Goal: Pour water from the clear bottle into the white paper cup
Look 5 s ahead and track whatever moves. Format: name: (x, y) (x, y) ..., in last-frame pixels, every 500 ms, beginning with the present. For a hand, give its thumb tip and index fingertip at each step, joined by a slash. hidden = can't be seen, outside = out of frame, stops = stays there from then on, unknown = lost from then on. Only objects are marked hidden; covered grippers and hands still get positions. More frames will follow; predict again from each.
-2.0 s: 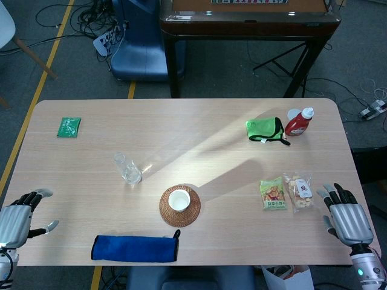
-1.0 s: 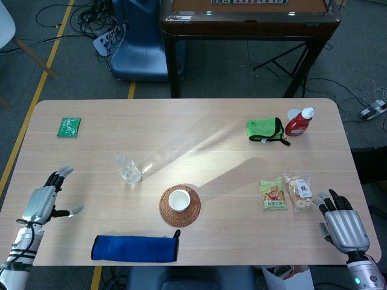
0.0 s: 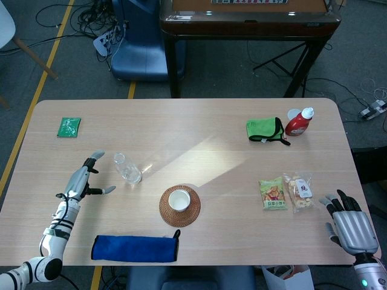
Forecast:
clear plastic bottle: (128, 169) (128, 169) (130, 169) (132, 169) (134, 170) (134, 171) (132, 170) (130, 172) (128, 189) (131, 201) (132, 202)
left robot hand: (115, 187)/(105, 152) (128, 182)/(117, 150) (138, 182)/(127, 150) (143, 181)/(132, 150) (146, 179)/(134, 152) (146, 176)/(134, 158) (146, 175)/(135, 160) (143, 180)/(134, 162) (137, 199)/(133, 175) (134, 211)/(136, 186) (134, 210)/(138, 188)
right robot hand: (327, 223)/(319, 199) (328, 222)/(320, 199) (328, 222)/(320, 199) (328, 222)/(320, 199) (328, 222)/(320, 199) (329, 221)/(321, 199) (330, 221)/(322, 199) (328, 221)/(320, 199) (328, 220)/(320, 199) (331, 219)/(324, 197) (334, 218)/(326, 196)

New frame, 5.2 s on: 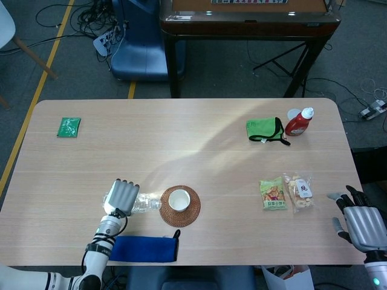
clear plastic bottle: (132, 202) (136, 200) (136, 197) (134, 196) (136, 197) (135, 195) (136, 194) stops
left robot hand: (134, 209)/(138, 189) (139, 206)/(144, 187) (138, 205)/(146, 185) (136, 204)/(145, 184) (138, 204)/(149, 185) (139, 203)/(149, 185) (139, 202)/(151, 184) stops

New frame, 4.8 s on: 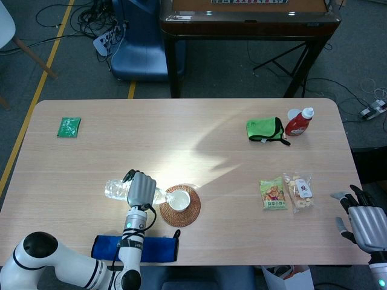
clear plastic bottle: (138, 193) (137, 192) (135, 192) (137, 194) (140, 198) (139, 193) (125, 181) (109, 177) (100, 179) (94, 179) (95, 181)
left robot hand: (141, 201)/(154, 184) (140, 200)/(153, 184) (139, 200)/(152, 183) (140, 202)/(152, 185) (141, 205)/(152, 188) (142, 202)/(145, 181) (135, 191)/(128, 168) (123, 182)/(110, 163) (114, 182)/(98, 166) (108, 181)/(91, 166) (109, 183)/(93, 167)

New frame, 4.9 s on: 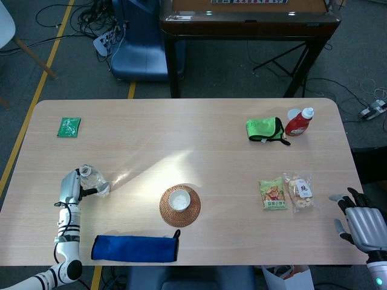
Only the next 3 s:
left robot hand: (109, 183)/(93, 167) (109, 185)/(97, 168) (108, 186)/(92, 160) (104, 189)/(86, 158) (85, 196)/(69, 162) (61, 211)/(51, 176) (50, 224)/(45, 193)

